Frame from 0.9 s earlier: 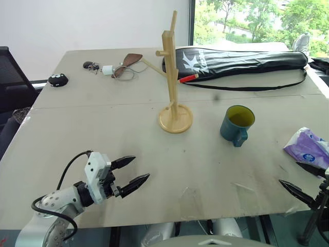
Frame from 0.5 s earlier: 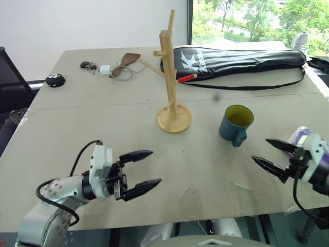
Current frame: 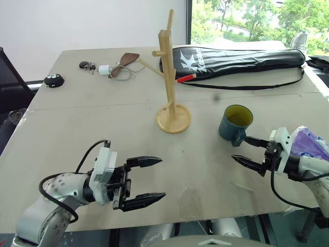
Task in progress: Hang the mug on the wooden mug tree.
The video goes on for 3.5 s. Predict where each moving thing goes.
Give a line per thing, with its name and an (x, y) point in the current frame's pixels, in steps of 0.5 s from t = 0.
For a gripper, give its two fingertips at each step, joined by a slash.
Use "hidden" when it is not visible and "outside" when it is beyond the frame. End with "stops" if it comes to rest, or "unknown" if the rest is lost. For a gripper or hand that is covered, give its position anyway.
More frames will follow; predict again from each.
teal mug with yellow interior: (236, 124) (234, 123) (231, 103) (228, 83) (220, 74) (208, 81) (197, 88) (191, 88)
left gripper: (162, 160)/(166, 194) (168, 160)/(171, 196) (151, 147)/(160, 178) (134, 134)/(148, 160) (125, 131)/(140, 154) (126, 131)/(142, 153) (128, 132)/(144, 153) (130, 134)/(146, 153)
right gripper: (240, 138)/(231, 155) (235, 137)/(225, 155) (227, 118)/(220, 130) (218, 99)/(214, 105) (212, 87)/(207, 93) (209, 85)/(203, 96) (206, 84)/(198, 100) (213, 86)/(205, 106)

